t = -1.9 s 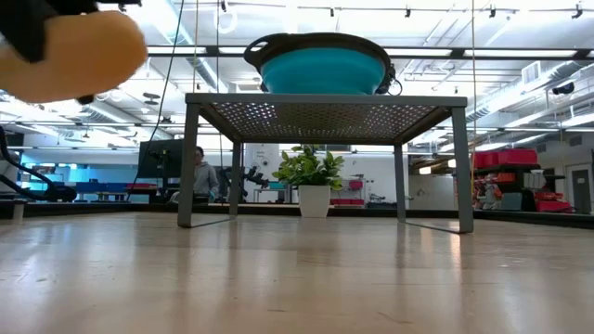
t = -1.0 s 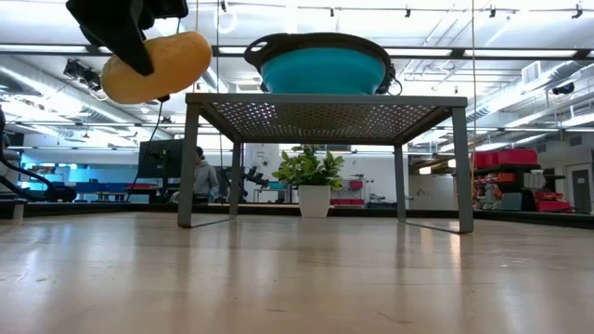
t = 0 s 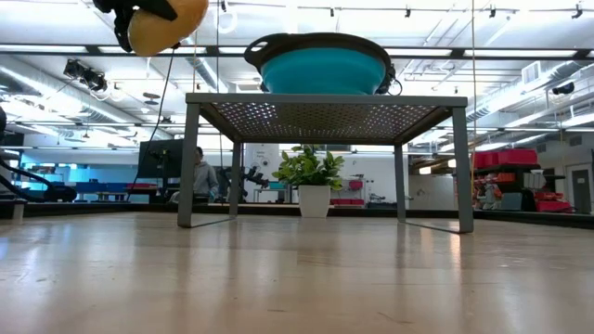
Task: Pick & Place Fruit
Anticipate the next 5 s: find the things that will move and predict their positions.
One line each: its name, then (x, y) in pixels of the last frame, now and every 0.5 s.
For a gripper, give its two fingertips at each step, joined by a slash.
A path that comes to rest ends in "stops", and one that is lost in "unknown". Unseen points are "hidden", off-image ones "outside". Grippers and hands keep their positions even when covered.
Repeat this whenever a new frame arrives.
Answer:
orange oval bread roll: (169, 18) (186, 0) (195, 0) (204, 0) hidden hidden hidden (257, 0) hidden hidden (277, 0)
robot's left gripper: (179, 46)/(175, 20) (206, 7)/outside outside outside outside outside (262, 0)/outside (268, 1)/outside outside outside (279, 2)/outside

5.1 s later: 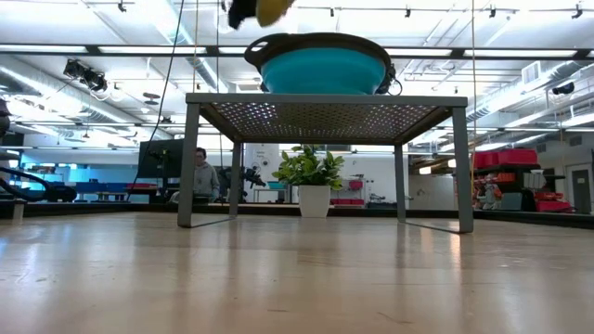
orange oval bread roll: (277, 0) (294, 13) (309, 22) (313, 30) (314, 36) (313, 39) hidden hidden hidden hidden hidden
robot's left gripper: (285, 12)/outside (300, 34)/(305, 11) (311, 47)/(317, 26) (313, 57)/(320, 37) (311, 61)/(319, 43) (309, 63)/(318, 47) (310, 62)/(319, 44) (306, 68)/(315, 47) (297, 41)/(308, 17) (297, 34)/(305, 16) (301, 27)/(304, 16)

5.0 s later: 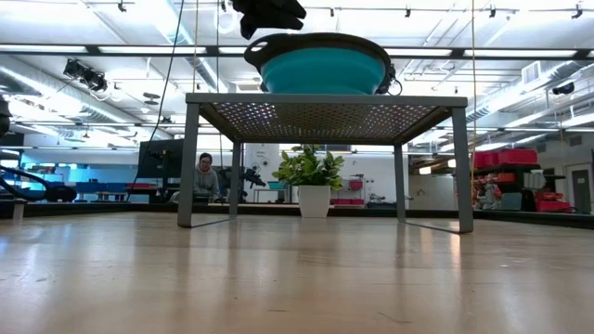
robot's left gripper: (301, 27)/(304, 16) (302, 24)/(303, 20) (302, 22)/(302, 21) outside outside outside outside outside outside stops

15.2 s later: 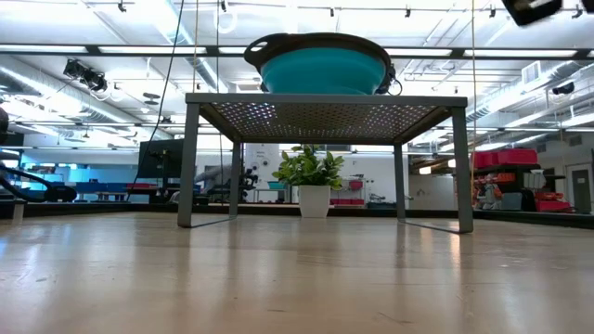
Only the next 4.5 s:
robot's right gripper: outside outside outside outside outside outside outside (449, 3)/(446, 8) (453, 8)/(450, 15) (457, 18)/(455, 24)

